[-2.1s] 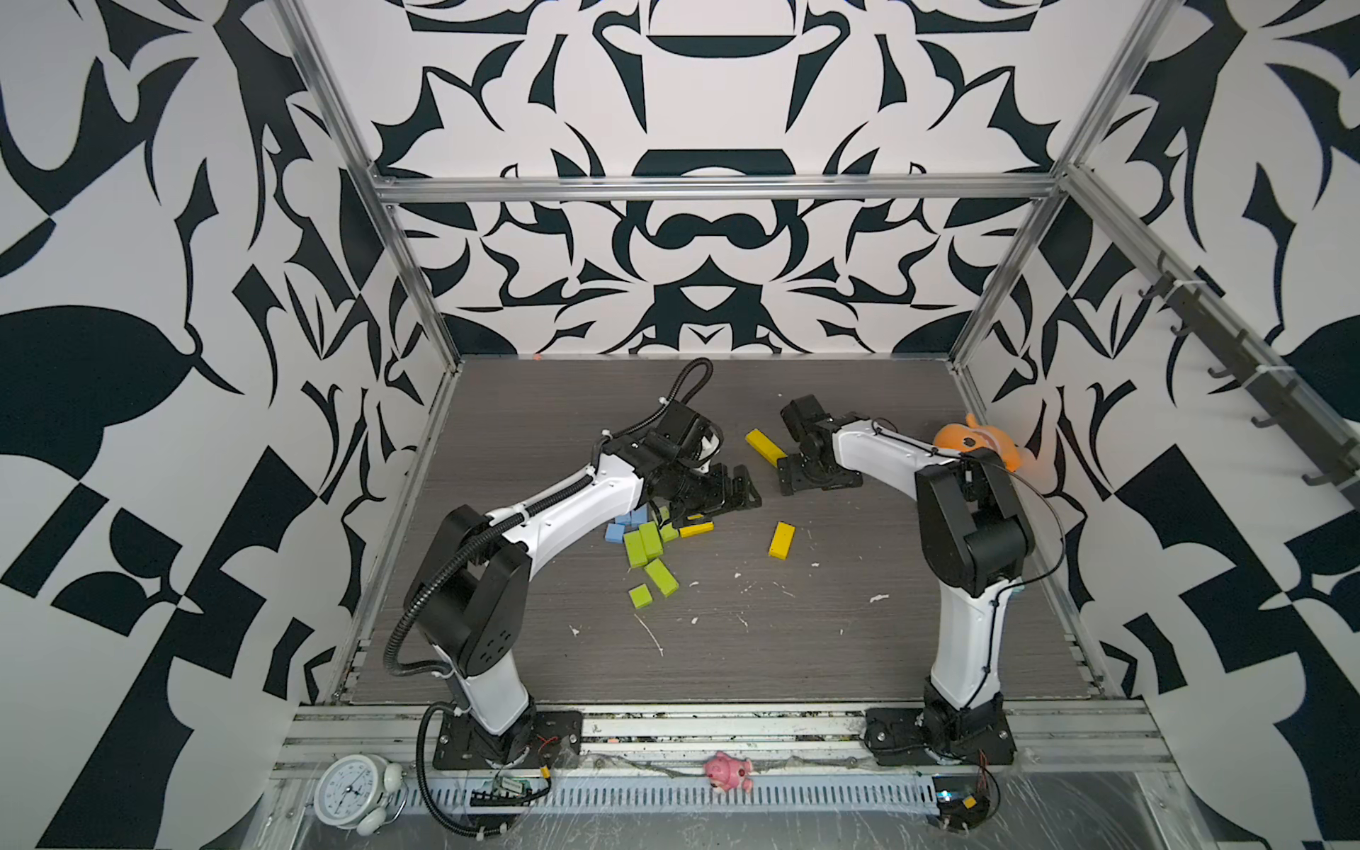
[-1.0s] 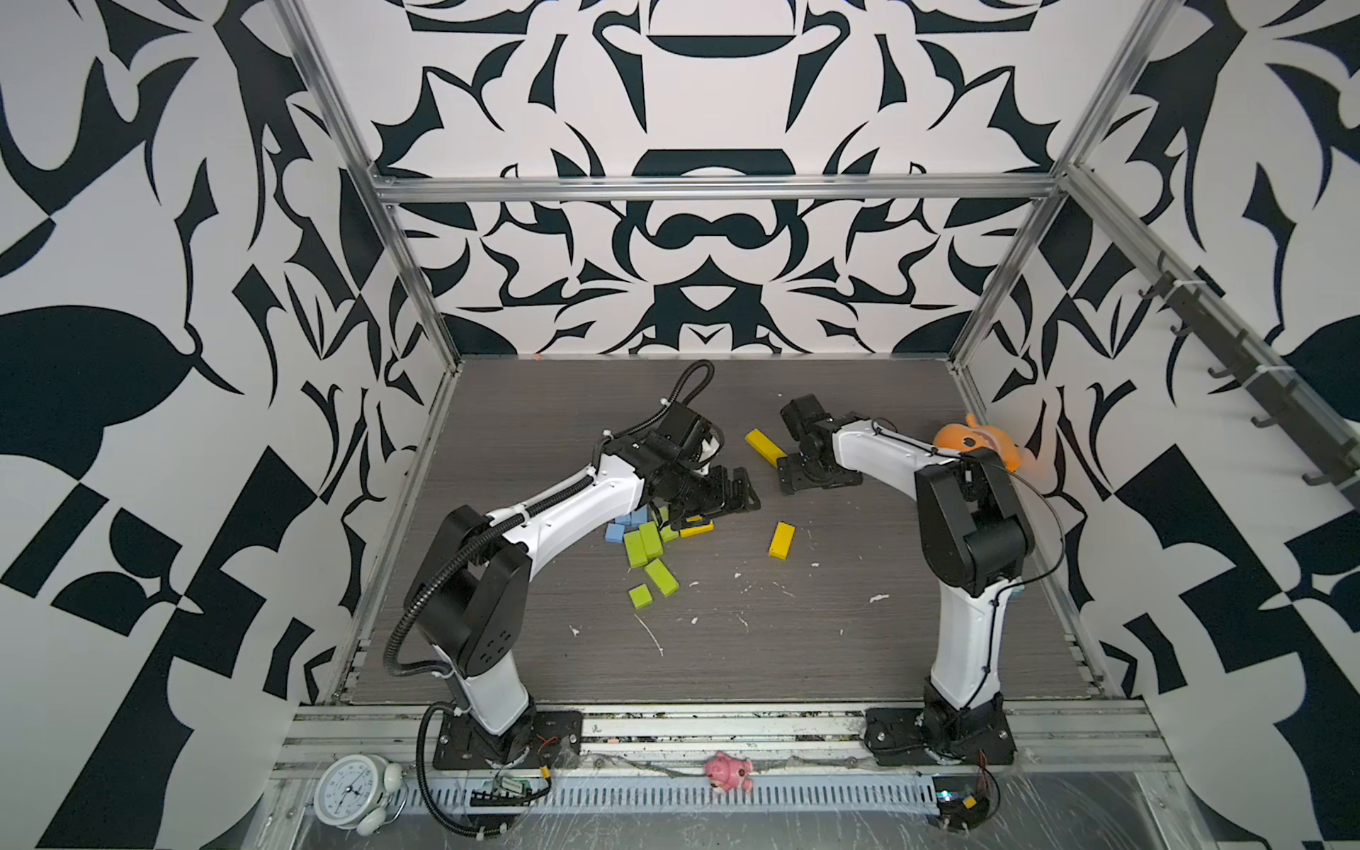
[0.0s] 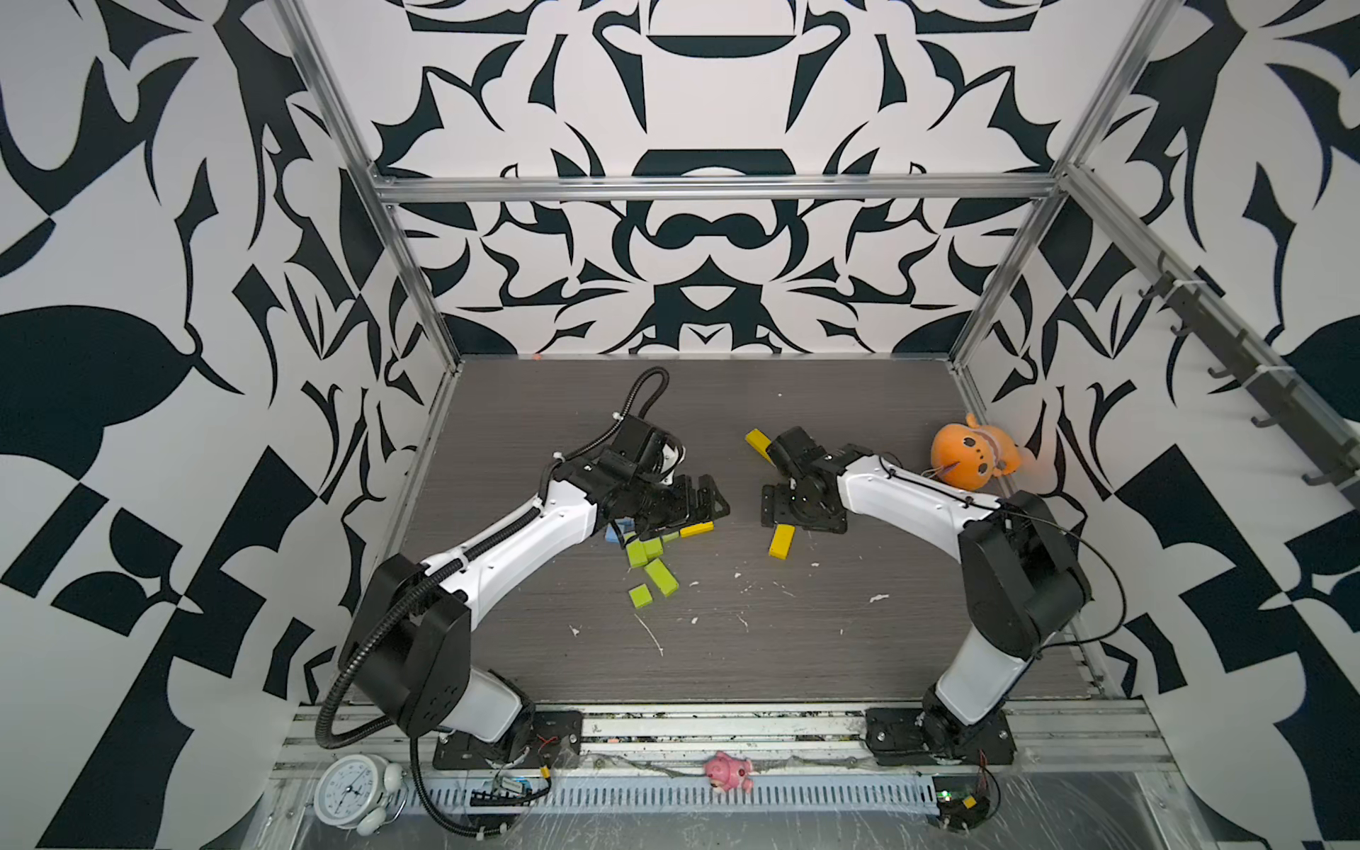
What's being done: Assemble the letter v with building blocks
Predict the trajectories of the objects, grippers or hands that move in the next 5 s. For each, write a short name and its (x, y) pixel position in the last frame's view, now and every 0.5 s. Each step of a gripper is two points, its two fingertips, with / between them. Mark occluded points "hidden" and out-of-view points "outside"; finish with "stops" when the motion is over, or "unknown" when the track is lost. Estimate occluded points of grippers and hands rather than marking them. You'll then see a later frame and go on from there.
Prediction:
short yellow block: (782, 540) (780, 540) (780, 540) (780, 540) (792, 541) (796, 542) (796, 540) (828, 490) (839, 462) (833, 461) (827, 461)
left gripper: (729, 512)/(714, 482) (722, 526)/(705, 497) (722, 529)/(703, 499) (722, 529)/(703, 499) (722, 529)/(703, 499) (724, 534)/(703, 504) (726, 534)/(703, 506) (735, 516)/(710, 488) (751, 479)/(727, 452) stops
right gripper: (765, 521)/(803, 529) (763, 535)/(802, 547) (765, 539)/(798, 550) (767, 538)/(795, 547) (789, 534)/(812, 548) (785, 537)/(813, 547) (782, 536)/(810, 545) (815, 481)/(843, 498) (827, 451)/(854, 470) (820, 450)/(846, 469) (814, 450)/(839, 470)

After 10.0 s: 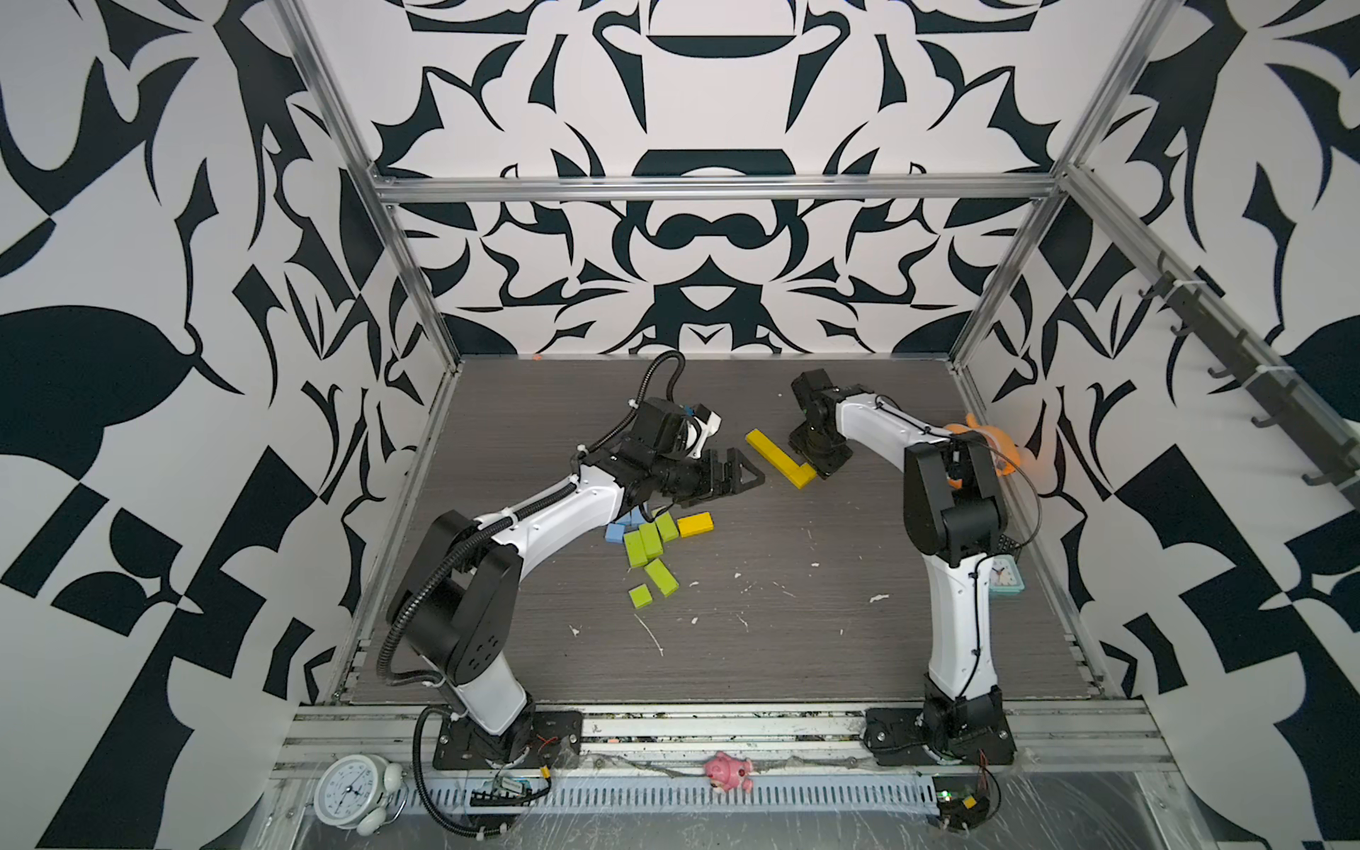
short yellow block: (695, 525) (695, 525) (695, 525) (695, 525) (696, 525) (727, 531) (784, 542) stops
left gripper: (765, 478)/(739, 450) (754, 479)/(737, 450) (734, 499)/(719, 473) (711, 538)/(686, 518) (713, 536)/(687, 516) (740, 537)/(715, 520) (791, 548)/(757, 528) (763, 534)/(740, 511) (742, 527)/(724, 502) stops
right gripper: (797, 450)/(827, 478) (808, 428)/(844, 455) (822, 424)/(849, 452) (837, 455)/(834, 484) (841, 469)/(837, 501) (858, 464)/(853, 495) (878, 463)/(877, 491) (818, 496)/(844, 515) (771, 521)/(819, 538) (762, 525)/(810, 552) (771, 529)/(808, 555)

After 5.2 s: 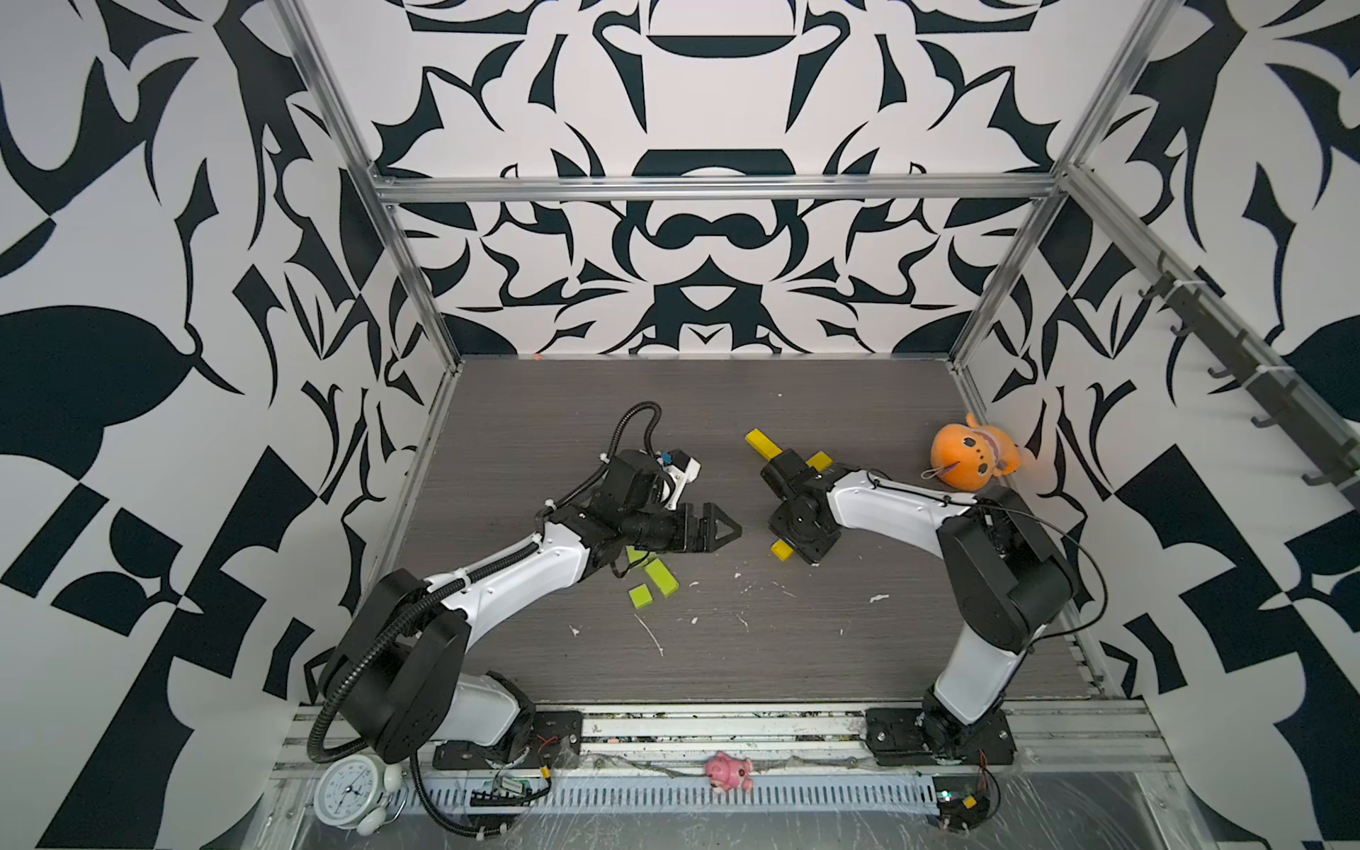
short yellow block: (788, 544) (793, 544) (815, 508) (837, 471) (853, 442) (846, 444) stops
left gripper: (742, 533)/(716, 510) (742, 533)/(716, 510) (756, 510)/(733, 486) (770, 486)/(749, 463) (783, 468)/(763, 444) stops
right gripper: (776, 531)/(808, 557) (780, 529)/(810, 552) (803, 493)/(831, 515) (825, 456)/(852, 478) (842, 427)/(868, 449) (833, 429)/(861, 450) stops

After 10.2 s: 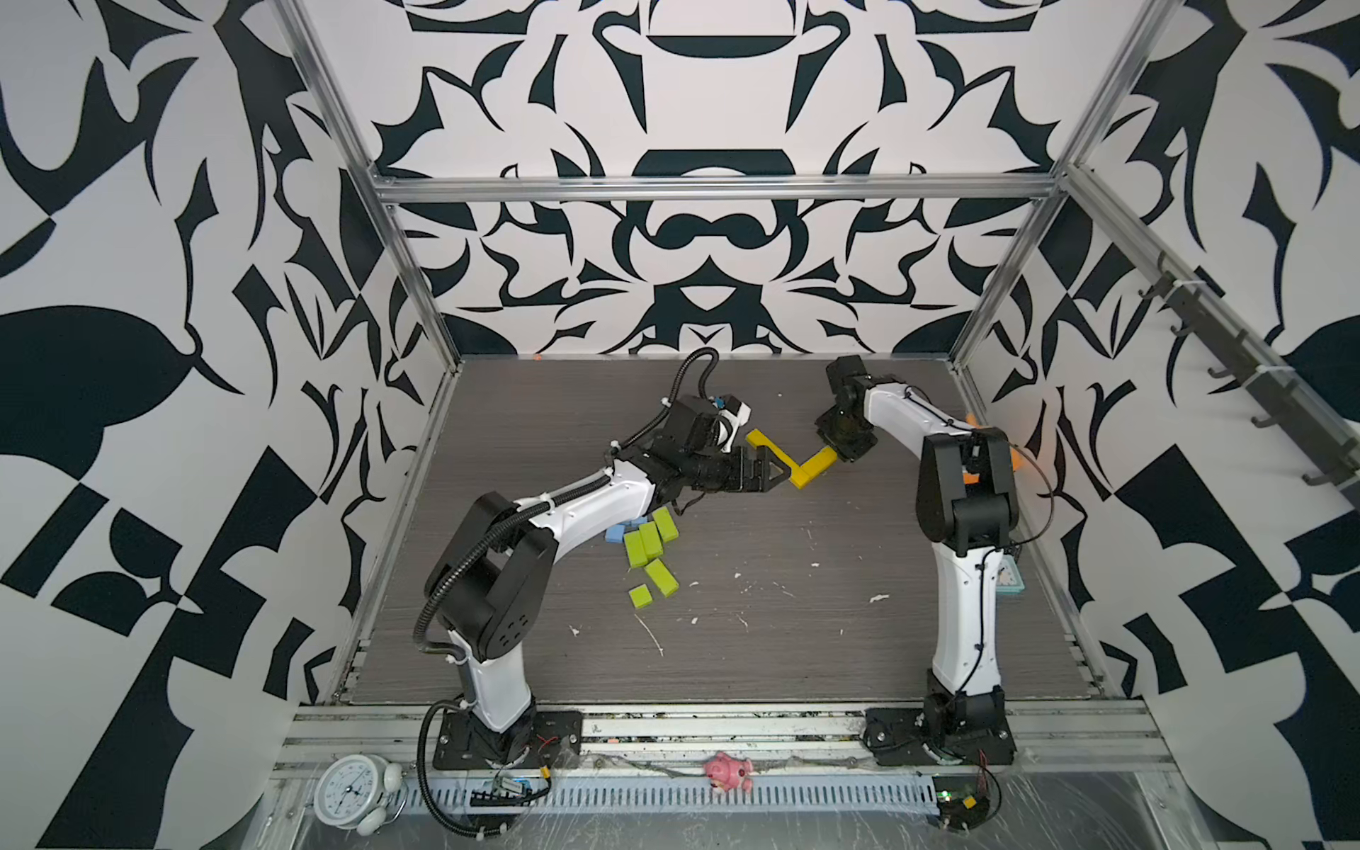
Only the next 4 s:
left gripper: (791, 474)/(769, 450) (791, 474)/(769, 450) (791, 474)/(769, 450) (791, 474)/(769, 450) (787, 475)/(767, 451) (740, 489)/(735, 458) (715, 503)/(708, 476) (710, 518)/(684, 503) (706, 531)/(663, 527)
right gripper: (820, 433)/(848, 459) (820, 433)/(848, 459) (820, 433)/(848, 459) (817, 430)/(851, 462) (813, 425)/(853, 463) (828, 401)/(839, 427) (830, 409)/(829, 433) (819, 447)/(821, 475) (810, 480)/(814, 512)

